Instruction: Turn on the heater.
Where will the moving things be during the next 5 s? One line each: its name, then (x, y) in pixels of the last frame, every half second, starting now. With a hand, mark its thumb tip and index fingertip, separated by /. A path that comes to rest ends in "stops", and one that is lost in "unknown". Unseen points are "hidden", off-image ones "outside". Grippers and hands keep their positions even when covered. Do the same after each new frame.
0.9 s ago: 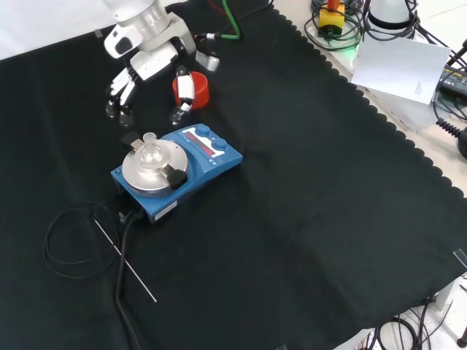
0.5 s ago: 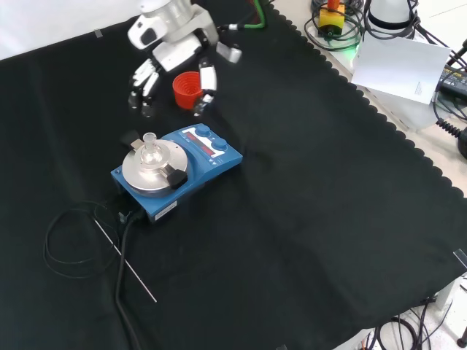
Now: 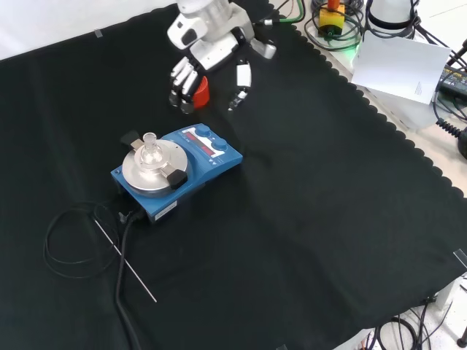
white five-fingered robot hand: (231, 109)/(188, 110) (240, 112)/(202, 117) (252, 114)/(217, 119) (252, 111)/(223, 119) (250, 110)/(216, 127) (250, 112)/(215, 130) (252, 114)/(219, 134) (251, 114)/(220, 136) (250, 114)/(220, 138) stops

